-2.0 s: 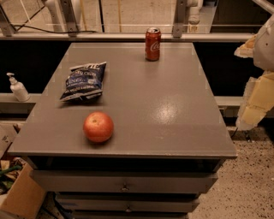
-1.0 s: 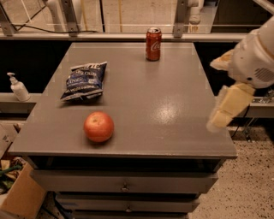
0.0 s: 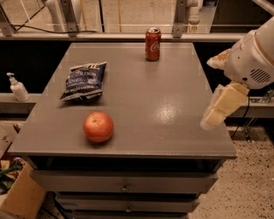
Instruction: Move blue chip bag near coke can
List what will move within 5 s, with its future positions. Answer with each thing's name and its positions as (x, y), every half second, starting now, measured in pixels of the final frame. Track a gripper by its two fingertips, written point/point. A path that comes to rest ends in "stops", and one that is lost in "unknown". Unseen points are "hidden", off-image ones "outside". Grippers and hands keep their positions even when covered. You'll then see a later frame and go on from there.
robot gripper: (204, 127)/(208, 63) (178, 119)/(188, 63) (153, 112)/(169, 62) (133, 106)/(154, 62) (127, 105)/(149, 60) (121, 103)/(144, 59) (111, 100)/(134, 58) (99, 102)/(122, 61) (87, 104)/(111, 63) (82, 98)/(96, 73) (76, 92)/(81, 83)

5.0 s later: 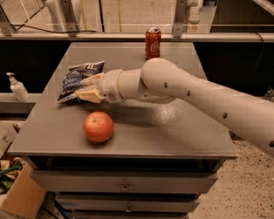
blue chip bag: (82, 83) (88, 81) (106, 76) (124, 69) (139, 66) (152, 66) (160, 64) (163, 63) (163, 63) stops
robot gripper: (76, 92)/(81, 83) (83, 87)/(87, 81) (101, 78)/(105, 72) (119, 69)/(124, 63) (135, 66)/(141, 60) (148, 67)/(153, 61) (157, 68)/(162, 62) (160, 67)/(166, 61) (160, 68)/(165, 62) (157, 77)/(171, 52) (163, 85)/(184, 50)

